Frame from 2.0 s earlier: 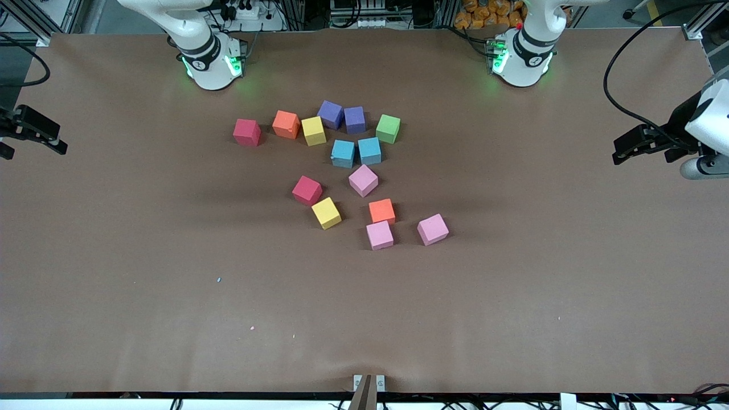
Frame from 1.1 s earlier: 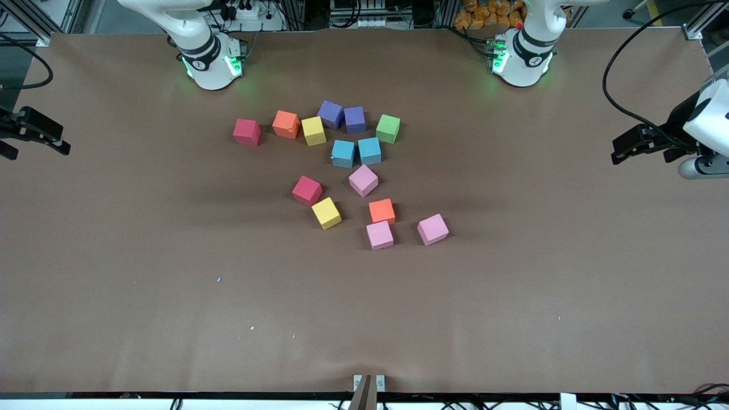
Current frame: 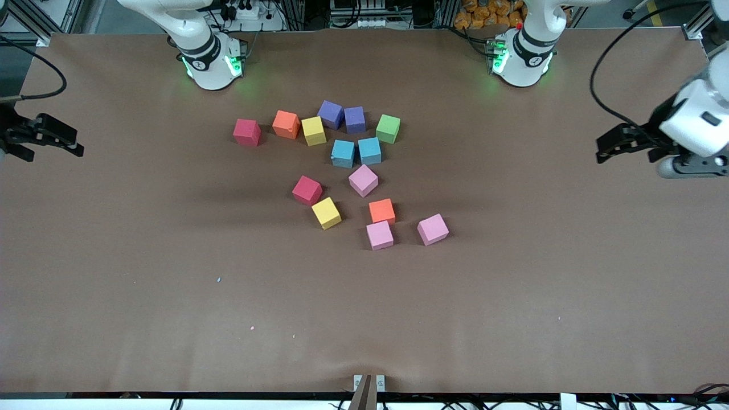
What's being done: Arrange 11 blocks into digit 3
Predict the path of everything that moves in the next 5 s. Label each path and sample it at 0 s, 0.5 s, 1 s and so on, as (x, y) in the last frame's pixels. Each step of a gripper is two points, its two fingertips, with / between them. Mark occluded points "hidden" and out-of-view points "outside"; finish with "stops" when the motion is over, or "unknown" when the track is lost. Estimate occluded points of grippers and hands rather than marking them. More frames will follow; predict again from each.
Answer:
robot's left gripper: (599, 160)/(646, 158) (502, 150)/(546, 148) (436, 155)/(476, 152) (372, 140)/(406, 137) (336, 118)/(366, 115) (316, 102)/(343, 111) (317, 111)/(341, 123) (317, 107)/(341, 118) (319, 110)/(342, 119) (322, 118)/(339, 121) (320, 128)/(337, 129)
robot's right gripper: (36, 158)/(82, 153) (69, 164)/(111, 158) (131, 161)/(167, 152) (158, 147)/(191, 140) (178, 139)/(212, 142) (188, 138)/(220, 143) stops

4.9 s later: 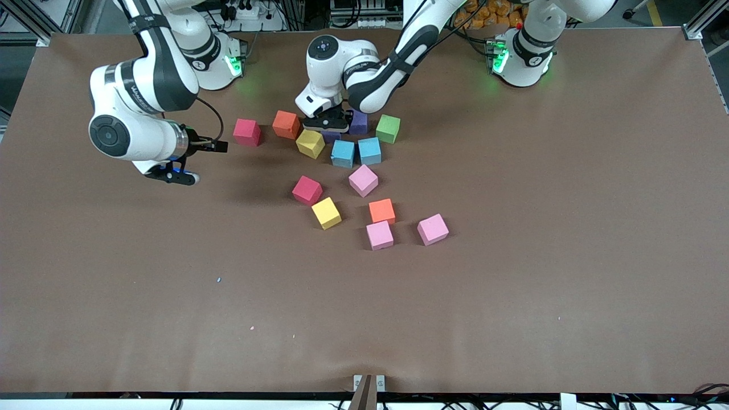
robot's left gripper: (321, 129)/(338, 130) (316, 121)/(333, 121) (316, 120)/(333, 120) (314, 118)/(336, 118) (310, 118)/(337, 118) (307, 109)/(335, 109) (325, 113)/(354, 110) (340, 121)/(369, 120) (345, 110)/(372, 111) stops
robot's right gripper: (192, 140)/(223, 145) (192, 140)/(223, 145) (192, 140)/(223, 146) (192, 141)/(224, 146) (193, 141)/(224, 146) (193, 141)/(224, 146) (193, 141)/(224, 147) (210, 146)/(241, 153) (235, 146)/(263, 155) stops

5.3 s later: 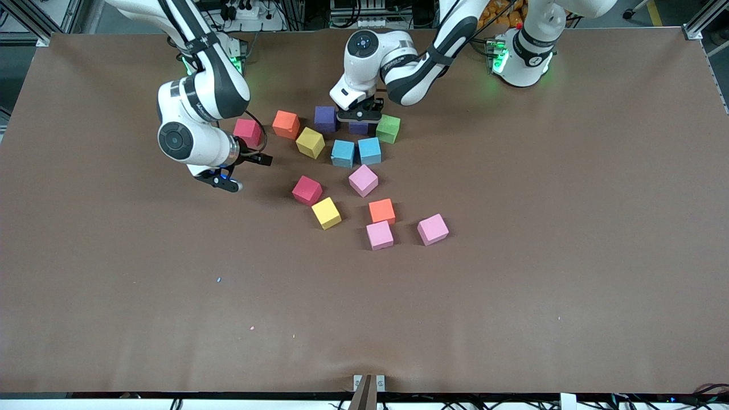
purple block: (358, 123) (355, 125) (356, 115) (357, 105) (354, 111) (349, 115) stops
robot's left gripper: (349, 116)/(366, 116) (341, 122)/(356, 115) (348, 112)/(356, 99) (349, 108)/(349, 93) (348, 115)/(349, 100) (343, 117)/(343, 103) (338, 120)/(339, 105) stops

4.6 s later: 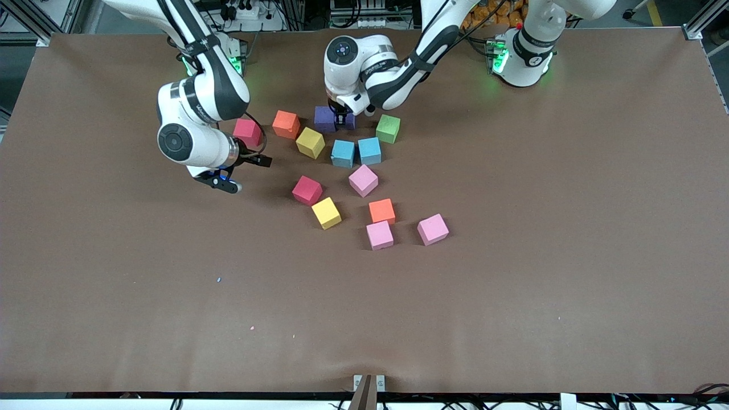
robot's left gripper: (339, 123)/(339, 108) (338, 123)/(339, 108) (339, 125)/(339, 106) (338, 130)/(338, 105) (342, 132)/(341, 105) (345, 132)/(345, 105) (357, 147)/(354, 117) (373, 150)/(371, 121) (375, 134)/(380, 108) (379, 124)/(393, 101) (385, 136)/(394, 111)
robot's right gripper: (239, 150)/(266, 160) (239, 151)/(267, 160) (241, 152)/(268, 162) (244, 152)/(271, 161) (264, 149)/(291, 160) (281, 144)/(306, 155) (285, 141)/(311, 151) (292, 141)/(317, 150) (295, 138)/(320, 146) (301, 140)/(317, 144) (310, 141)/(326, 142)

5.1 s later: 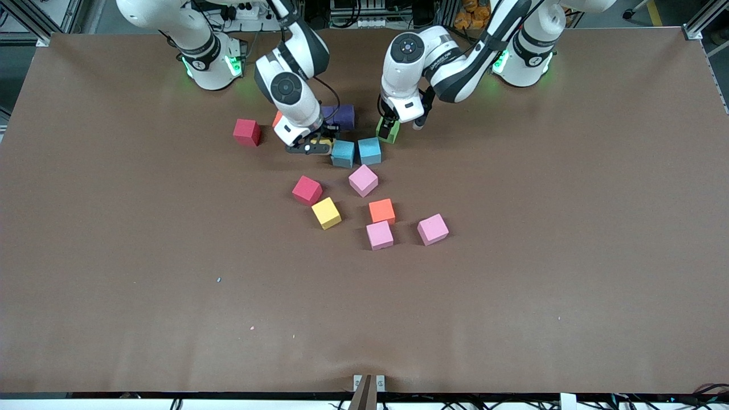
green block: (388, 129) (388, 129) (388, 129) (388, 129) (388, 129) (388, 128) (384, 129) (372, 122) (364, 116) stops
robot's left gripper: (384, 135)/(393, 111) (383, 134)/(393, 110) (381, 131)/(391, 108) (382, 132)/(391, 109) (381, 132)/(389, 110) (381, 129)/(386, 116) (378, 131)/(380, 118) (368, 126)/(367, 114) (356, 115)/(355, 103) stops
robot's right gripper: (314, 139)/(329, 139) (317, 137)/(333, 136) (319, 134)/(334, 134) (318, 134)/(333, 133) (316, 134)/(332, 133) (314, 135)/(329, 134) (313, 135)/(330, 135) (310, 136)/(338, 136) (295, 154)/(324, 155) (287, 177)/(317, 181) (290, 190)/(319, 194)

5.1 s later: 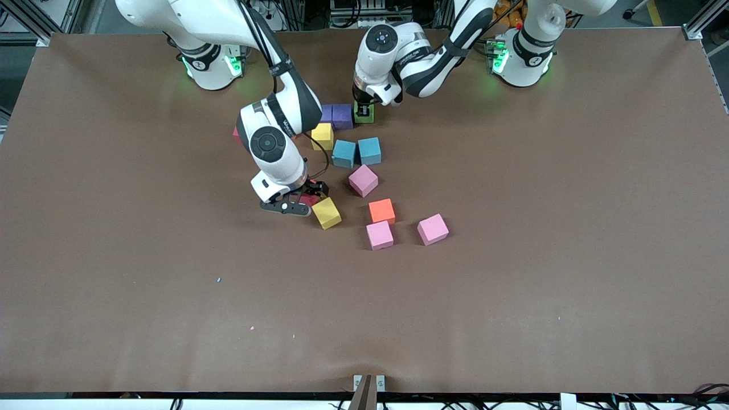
robot's left gripper: (359, 113)/(358, 101) (356, 116)/(355, 105) (355, 117)/(354, 105) (356, 121)/(355, 98) (359, 121)/(358, 95) (362, 123)/(361, 96) (369, 140)/(370, 111) (380, 149)/(382, 120) (413, 152)/(418, 121) (450, 157)/(456, 121) (457, 152)/(474, 118)
robot's right gripper: (290, 192)/(319, 196) (288, 193)/(317, 197) (286, 191)/(315, 195) (281, 185)/(311, 189) (276, 185)/(306, 189) (306, 165)/(337, 163) (323, 150)/(353, 148) (323, 151)/(352, 150) stops

